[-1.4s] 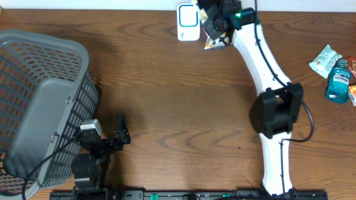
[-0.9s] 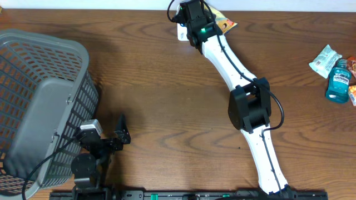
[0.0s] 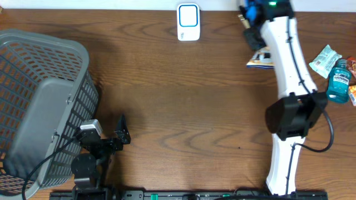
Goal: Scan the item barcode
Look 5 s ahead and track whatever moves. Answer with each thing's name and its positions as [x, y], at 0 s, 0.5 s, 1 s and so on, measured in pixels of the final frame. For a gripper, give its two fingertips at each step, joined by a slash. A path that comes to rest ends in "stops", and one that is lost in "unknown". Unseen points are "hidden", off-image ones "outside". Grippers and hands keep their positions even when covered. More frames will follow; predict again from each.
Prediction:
yellow and white snack bag: [258, 40] [301, 73] [320, 84] [322, 87] stops
teal Listerine bottle: [339, 82] [340, 82] [347, 85] stops
robot's right gripper: [268, 42]/[268, 42] [303, 78]/[303, 78] [308, 75]/[331, 81] [302, 29]/[339, 28] [285, 113]/[329, 103] [288, 173]/[335, 162] [284, 148]/[331, 140] [267, 123]/[305, 117] [255, 115]/[288, 109] [251, 116]/[282, 111] [251, 116]/[282, 111]

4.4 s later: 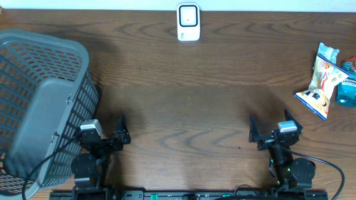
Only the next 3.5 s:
robot's left gripper: [95, 119]/[123, 116] [95, 119]/[123, 116] [92, 119]/[120, 116] [86, 119]/[116, 116] stops

